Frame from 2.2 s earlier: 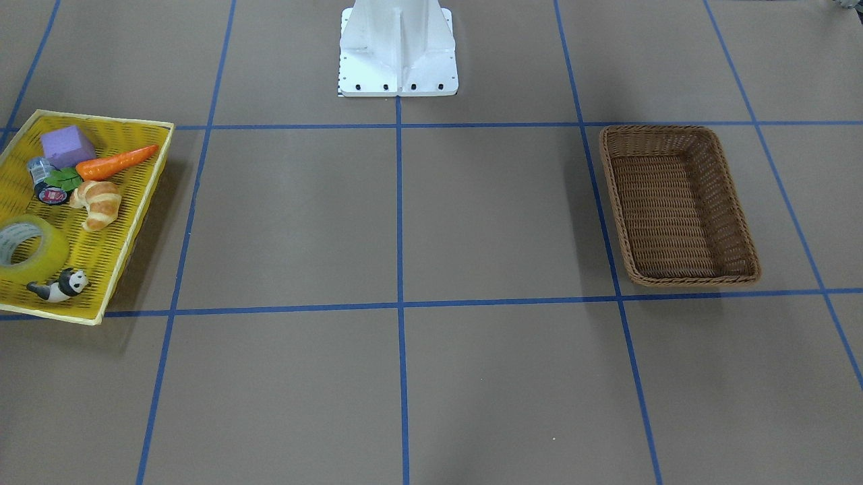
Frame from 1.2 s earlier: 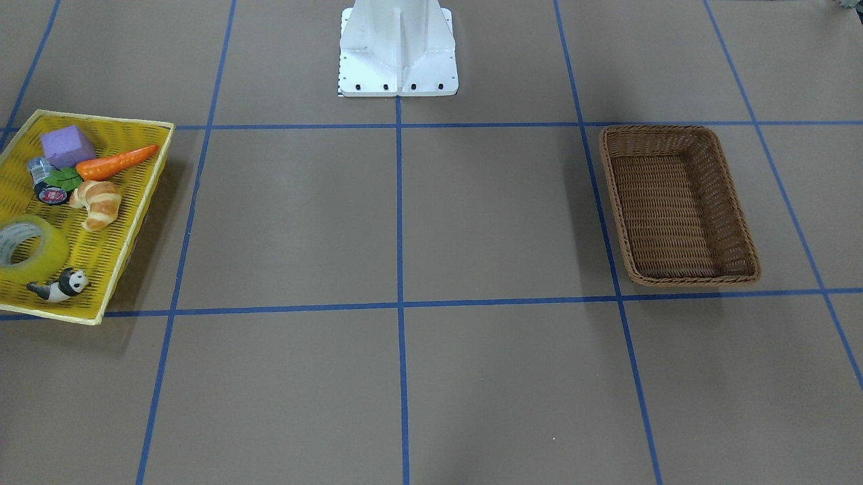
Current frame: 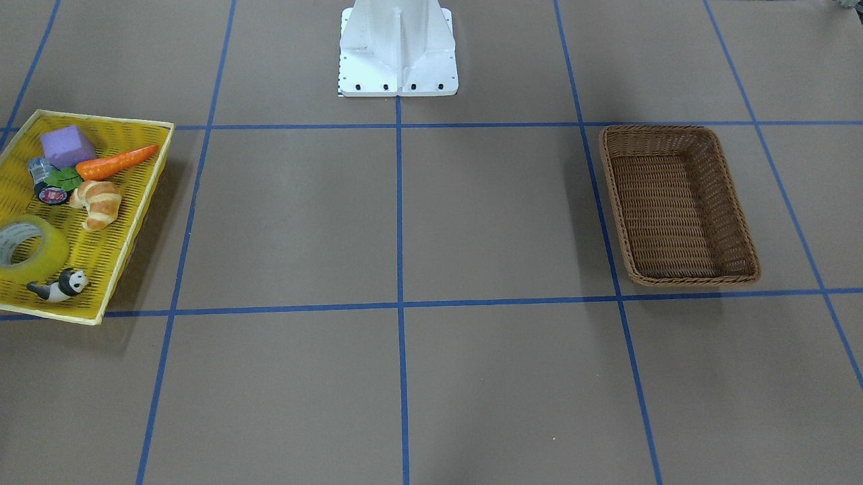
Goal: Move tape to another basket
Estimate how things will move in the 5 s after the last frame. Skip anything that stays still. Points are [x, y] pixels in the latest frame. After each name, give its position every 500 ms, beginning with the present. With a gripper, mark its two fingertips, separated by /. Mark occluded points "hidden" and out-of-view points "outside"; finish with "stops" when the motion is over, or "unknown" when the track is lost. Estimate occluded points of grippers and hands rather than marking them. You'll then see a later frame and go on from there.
yellow tape roll: [27, 248] [27, 248] [27, 248] [27, 248] [27, 248] [27, 248] [27, 248] [27, 248] [28, 246] [34, 238] [41, 229]
robot's right gripper: outside outside outside outside outside outside outside [3, 250]/outside [17, 245]/outside [15, 248]/outside [11, 254]/outside

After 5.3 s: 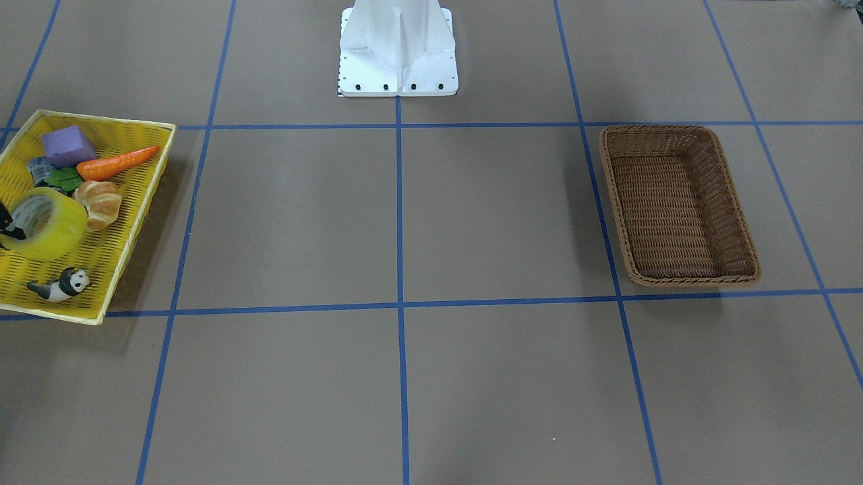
yellow tape roll: [45, 224] [80, 213] [136, 197] [242, 164] [349, 132] [379, 91] [407, 51] [419, 33] [422, 25] [426, 20] [436, 27]
robot's left gripper: outside outside outside/[838, 199] [813, 234]/[779, 222] [680, 205]/[666, 189] [549, 133]/[545, 100] [488, 62]/[492, 15] [443, 25]/outside [438, 23]/outside [431, 11]/outside outside
robot's right gripper: [23, 237]/[13, 244] [48, 218]/[39, 227] [107, 222]/[96, 231] [238, 203]/[229, 212] [336, 149]/[329, 157] [384, 90]/[379, 99] [402, 57]/[397, 66] [406, 48]/[401, 58] [410, 38]/[405, 47] [413, 34]/[407, 47] [413, 20]/[395, 56]

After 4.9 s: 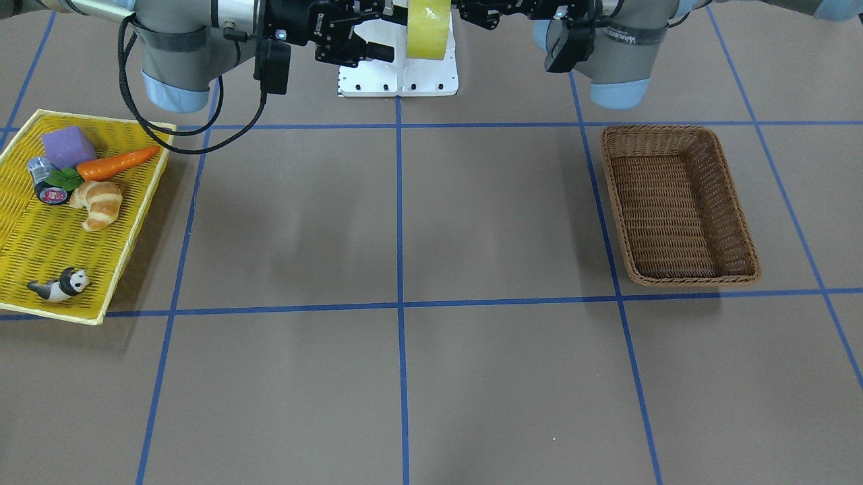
yellow tape roll: [429, 16] [464, 68] [500, 119] [599, 160] [700, 201] [689, 207] [676, 211] [666, 212] stops
robot's left gripper: outside outside [496, 105]/[493, 96] [637, 183]/[630, 178] [684, 192]/[676, 189] [668, 200]/[658, 198] [661, 203]/[651, 201] [692, 209]/[651, 202] [721, 207]/[674, 201] [820, 194]/[768, 185] outside/[854, 168]
robot's right gripper: [414, 22]/[398, 55] [393, 33]/[373, 72] [314, 118]/[291, 156] [187, 232]/[148, 260] [80, 277]/[22, 303] [51, 276]/outside [46, 273]/outside [35, 273]/outside outside outside outside

